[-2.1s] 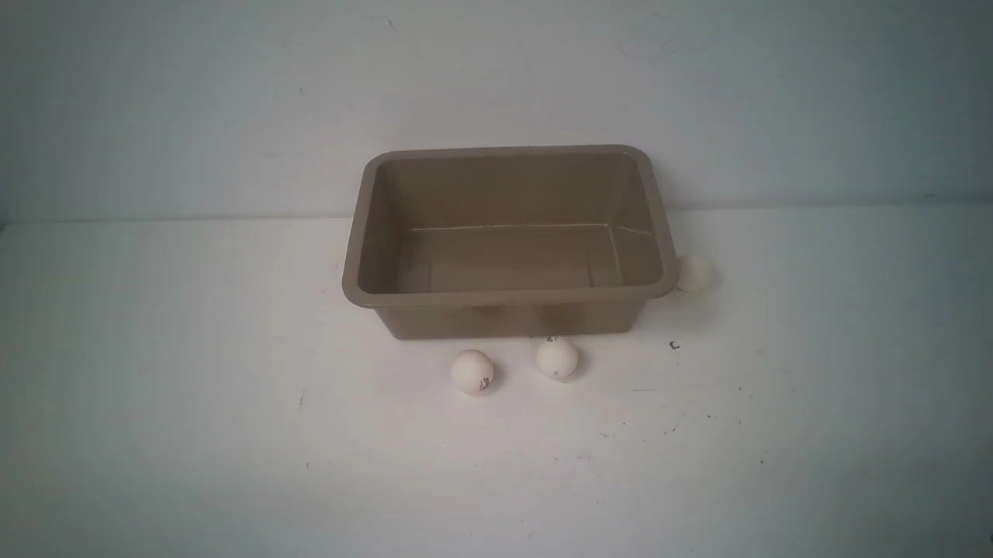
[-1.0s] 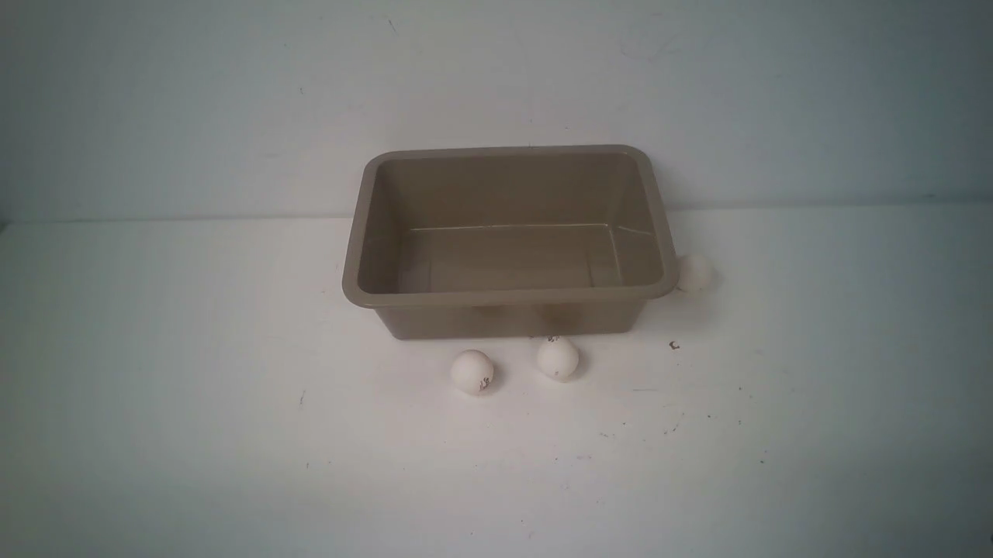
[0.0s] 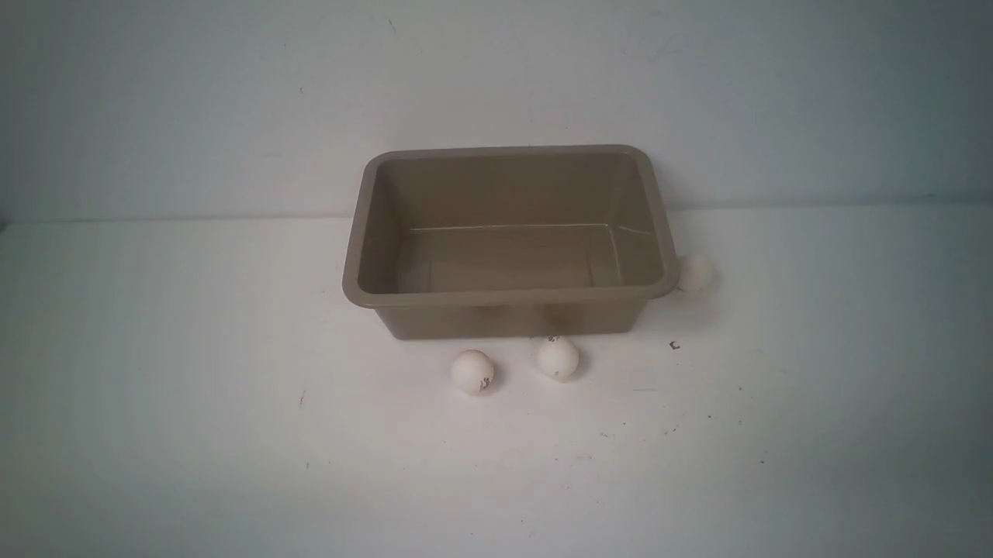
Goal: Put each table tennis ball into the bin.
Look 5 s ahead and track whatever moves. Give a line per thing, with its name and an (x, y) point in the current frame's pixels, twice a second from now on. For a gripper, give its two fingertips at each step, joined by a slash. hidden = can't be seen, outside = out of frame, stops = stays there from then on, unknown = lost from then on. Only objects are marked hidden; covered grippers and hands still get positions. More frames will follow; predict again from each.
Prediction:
robot's left gripper: outside outside outside outside (45, 545)/(115, 536) (66, 515)/(126, 508) (78, 490)/(154, 519) (114, 480)/(167, 516) (94, 457)/(168, 516) (96, 453)/(170, 504) (95, 449)/(169, 497)
robot's right gripper: outside outside outside outside outside outside outside outside (921, 417)/(976, 377) (857, 224)/(902, 190) (793, 250)/(826, 227)

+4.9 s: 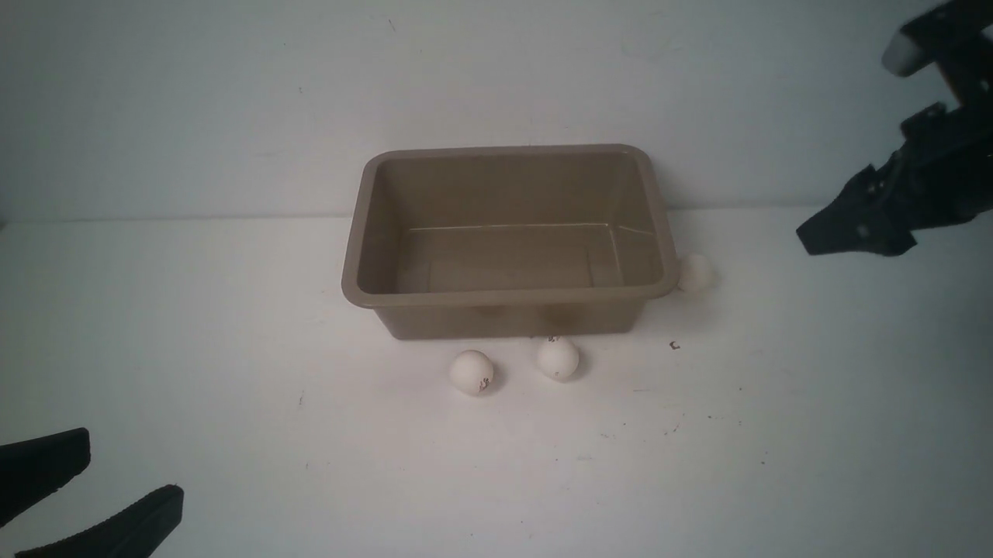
white table tennis ball: (694, 273) (694, 273) (694, 273) hidden hidden hidden (611, 152) (582, 171) (545, 209) (518, 254) (488, 270)
robot's left gripper: (96, 450)/(170, 499) (96, 448)/(170, 495) (96, 447)/(170, 496) (96, 446)/(170, 496) (96, 446)/(171, 496) (95, 446)/(169, 497) (81, 427)/(158, 475) (81, 426)/(159, 474) (163, 426)/(224, 460) (238, 346)/(284, 382) (330, 358)/(367, 383)
robot's right gripper: (806, 239)/(840, 215) (735, 247)/(762, 226) (696, 268)/(722, 247) (683, 271)/(708, 249) (680, 292)/(704, 271) (679, 272)/(700, 254) (680, 171)/(703, 149) (551, 194)/(572, 170) (540, 199)/(578, 159) (548, 111)/(592, 63) (560, 52)/outside

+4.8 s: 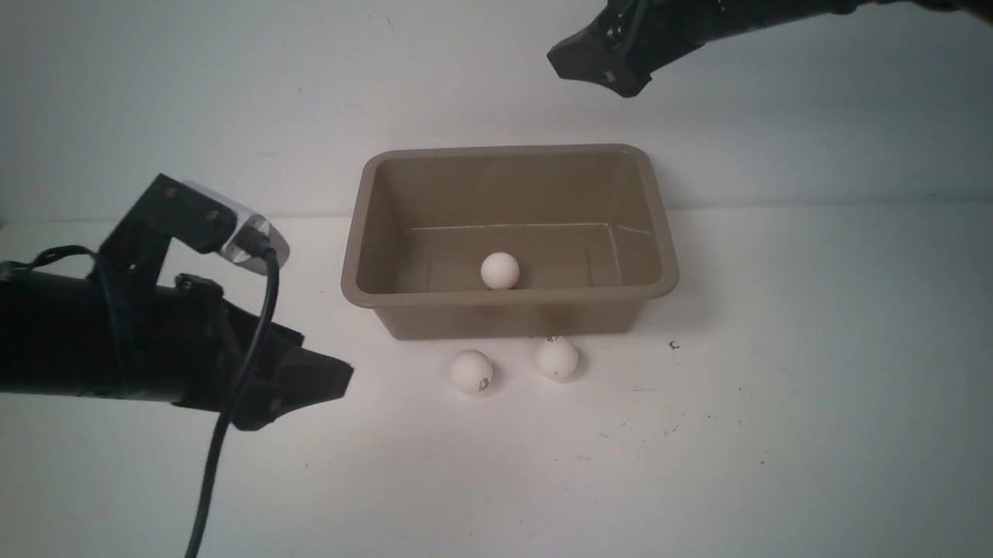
white table tennis ball: (500, 271) (470, 268) (458, 265) (454, 264) (460, 266) (465, 267) (468, 269) (471, 271) (475, 270) (480, 266) (486, 263)
white table tennis ball: (473, 372) (473, 372) (473, 372) (486, 370) (512, 365) (521, 364) hidden hidden hidden hidden hidden
white table tennis ball: (557, 358) (557, 358) (557, 358) (557, 358) (564, 356) (577, 353) stops
robot's left gripper: (299, 354)/(337, 382) (383, 358)/(423, 382) (428, 361)/(468, 382) (452, 368)/(492, 385) (458, 375)/(500, 390) (472, 379)/(513, 393) (487, 352)/(529, 367) (496, 334)/(538, 355) (511, 346)/(552, 366) (509, 359)/(550, 382) (525, 343)/(554, 357)
robot's right gripper: (558, 60)/(605, 5) (560, 56)/(605, 1) (563, 67)/(605, 13) (566, 69)/(608, 14) (572, 74)/(611, 18) stops

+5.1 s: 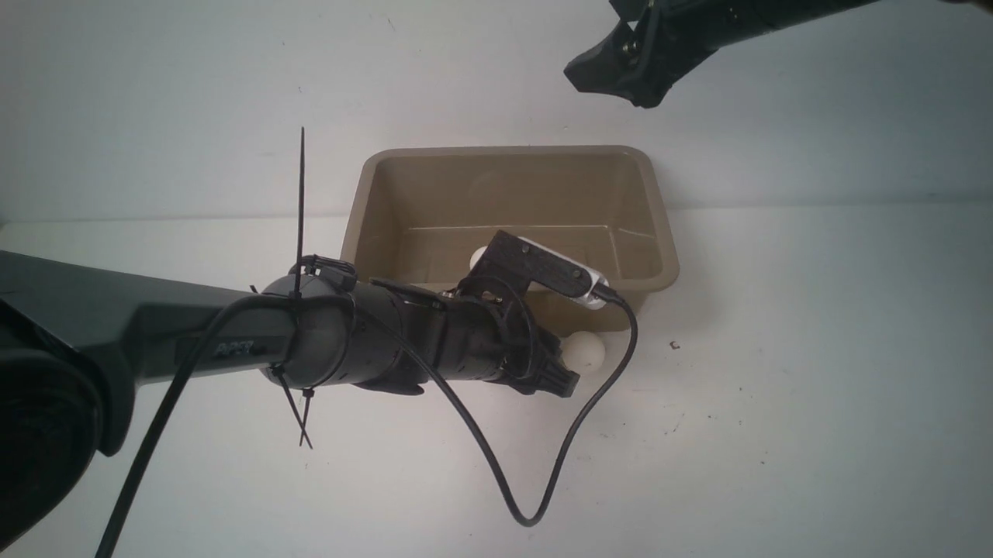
white table tennis ball: (487, 262) (506, 239) (528, 234) hidden (586, 231) (573, 228) (545, 228) (536, 231) (548, 229) (560, 229) (561, 227)
white table tennis ball: hidden hidden hidden (565, 308) (482, 194) (477, 211) (481, 287) hidden (484, 287) stops
white table tennis ball: (582, 352) (593, 352) (611, 345) (616, 347) (610, 352) (604, 363) (603, 373) stops
robot's left gripper: (525, 341)/(554, 356) (544, 342)/(573, 360) (528, 370)/(557, 389) (551, 315)/(583, 338) (462, 169)/(495, 190) (469, 197)/(496, 216) (478, 143)/(528, 166) (456, 204)/(502, 230) (342, 139)/(401, 168) (296, 125)/(358, 157) (297, 139)/(358, 171)
robot's right gripper: (575, 72)/(612, 13) (577, 68)/(615, 9) (578, 67)/(616, 7) (578, 66)/(616, 6) (574, 69)/(612, 11) (576, 79)/(612, 21) (588, 75)/(624, 13) (606, 95)/(651, 48) (635, 201)/(683, 170) (581, 363)/(628, 334) (574, 368)/(622, 341)

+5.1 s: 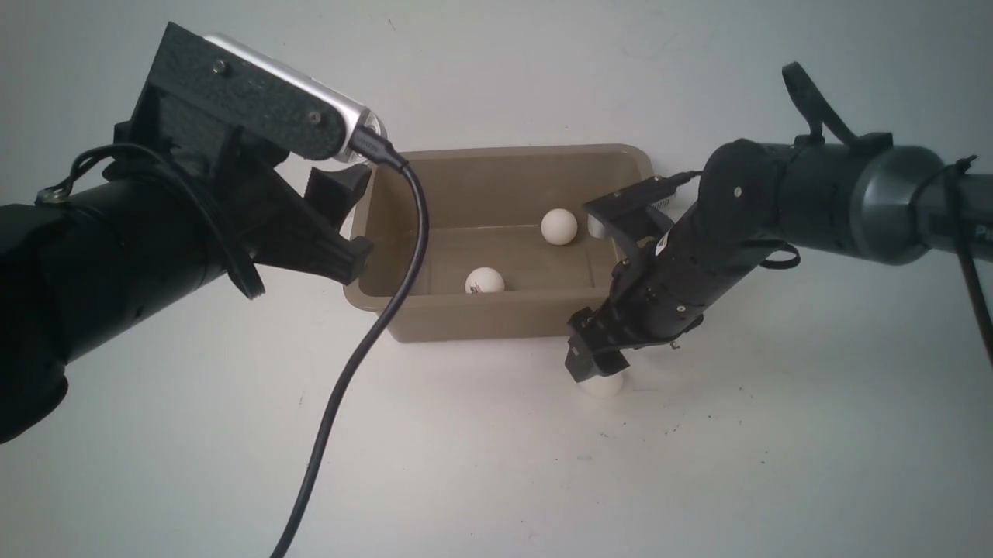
white table tennis ball: (600, 377) hidden hidden hidden hidden hidden (555, 276) (543, 260) (533, 249) (525, 246) (520, 253)
robot's left gripper: (297, 139)/(358, 171) (297, 139)/(358, 171) (297, 139)/(358, 171) (297, 139)/(358, 171) (297, 139)/(358, 171) (297, 139)/(358, 171) (297, 139)/(358, 171) (300, 139)/(361, 171) (329, 144)/(389, 175) stops
robot's right gripper: (577, 369)/(625, 342) (576, 392)/(623, 367) (586, 391)/(615, 376) (628, 299)/(658, 276) (589, 208)/(618, 184) (550, 184)/(577, 161) (541, 148)/(586, 106) outside outside outside outside

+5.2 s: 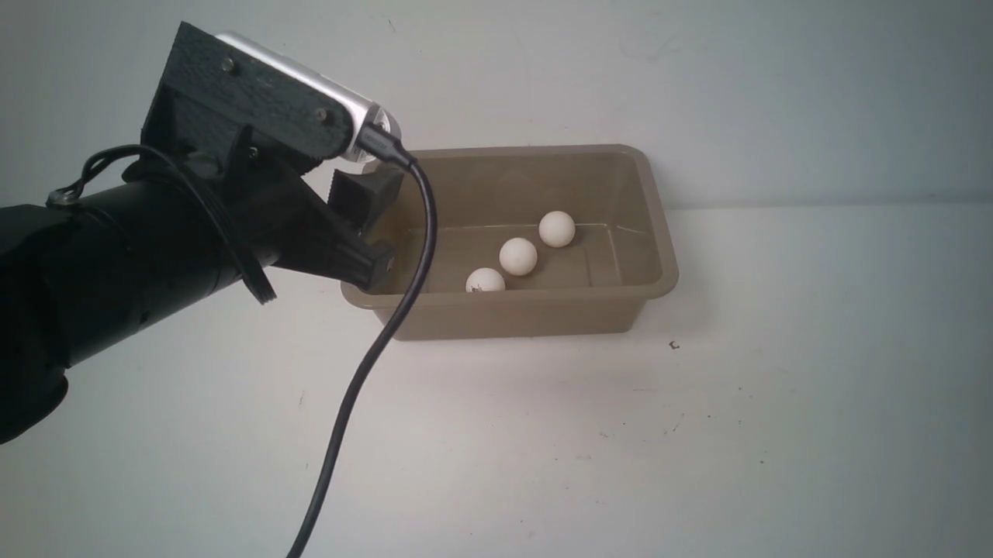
robot's left gripper: (331, 144)/(391, 175) (331, 147)/(391, 172) (335, 148)/(395, 173) (374, 154)/(432, 182) (430, 167)/(483, 203) outside/(289, 25) outside outside/(33, 184) (3, 371)/(86, 391) outside/(74, 506) (21, 555)/outside
robot's right gripper: outside (933, 473)/outside (917, 505)/outside (917, 514)/outside (916, 515)/outside (916, 517)/outside (916, 535)/outside stops

